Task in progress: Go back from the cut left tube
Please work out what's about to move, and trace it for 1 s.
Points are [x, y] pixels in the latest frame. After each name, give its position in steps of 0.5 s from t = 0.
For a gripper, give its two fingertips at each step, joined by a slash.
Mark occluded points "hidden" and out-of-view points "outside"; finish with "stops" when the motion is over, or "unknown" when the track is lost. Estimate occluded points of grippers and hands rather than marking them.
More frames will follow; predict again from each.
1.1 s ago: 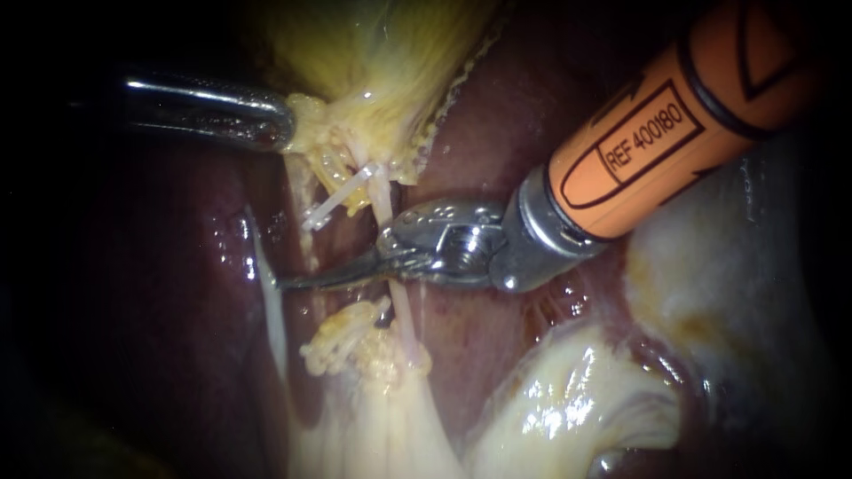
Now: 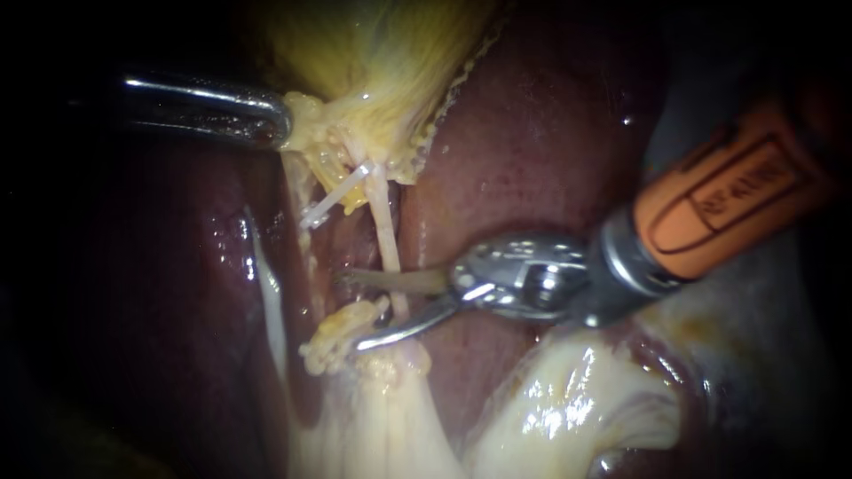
right gripper: [341, 275]/[355, 346] [490, 241]/[492, 327] [541, 237]/[544, 326]

